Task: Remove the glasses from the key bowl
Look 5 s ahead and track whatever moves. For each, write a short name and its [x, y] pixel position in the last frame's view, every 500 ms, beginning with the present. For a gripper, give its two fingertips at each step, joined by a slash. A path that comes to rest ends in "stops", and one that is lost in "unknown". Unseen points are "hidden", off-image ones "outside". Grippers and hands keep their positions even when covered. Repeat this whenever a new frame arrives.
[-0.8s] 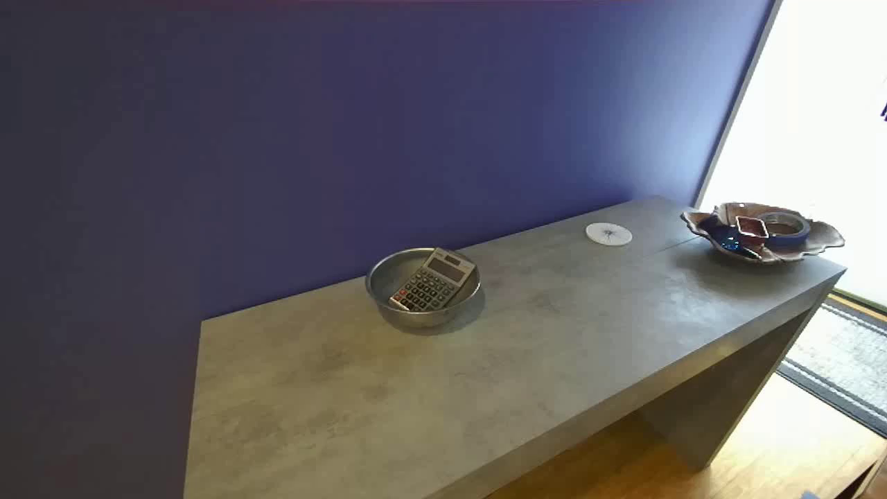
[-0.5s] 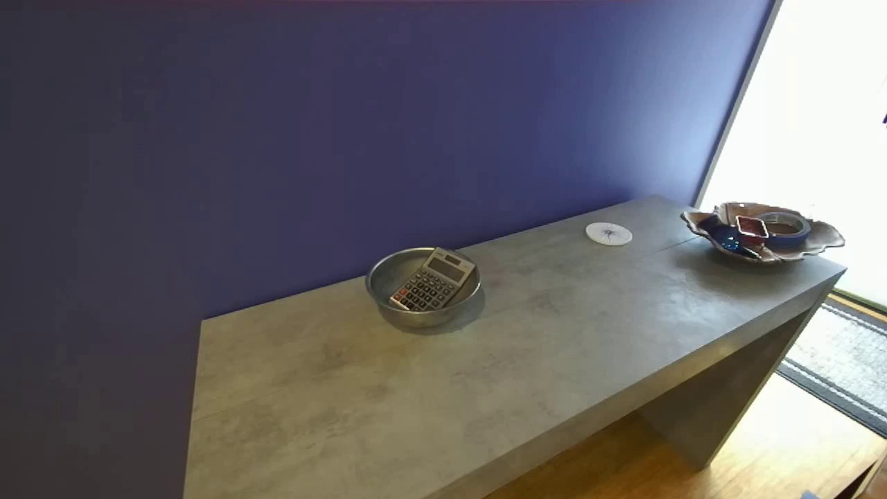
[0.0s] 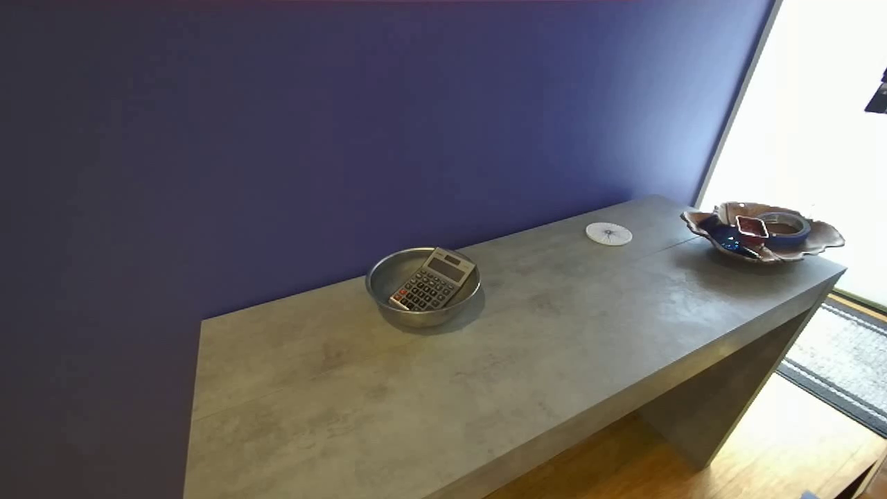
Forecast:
gripper: [880, 113]/[873, 114] [835, 124]/[825, 117] [821, 137]/[808, 129] [752, 189]/[734, 180] [737, 207]/[721, 196] [748, 229]/[733, 219] [733, 238]/[722, 230] [726, 238]/[720, 233] [733, 231]/[723, 223] [721, 224]/[713, 217] [716, 230]/[709, 225]

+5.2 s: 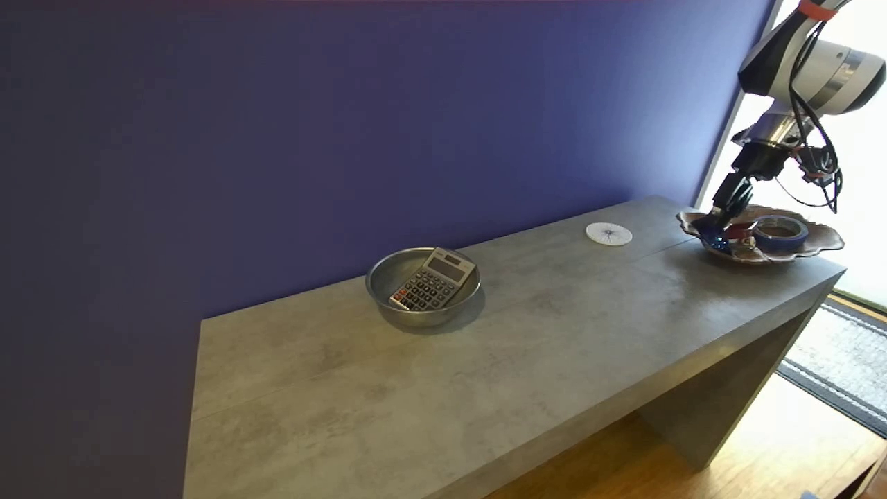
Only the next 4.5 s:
blue mirrored sunglasses: [714, 234] [706, 226] [698, 217] [672, 199] [647, 188] [590, 187] [554, 198] [543, 219] [523, 250] [513, 269]
gripper: [716, 232]/[709, 227] [712, 235]/[709, 233] [707, 226]/[705, 225] [673, 205]/[672, 206] [668, 196]/[668, 198] [594, 195]/[596, 197] [570, 198]/[572, 200] [563, 227]/[566, 229] [538, 260]/[541, 262] [524, 264]/[536, 273]

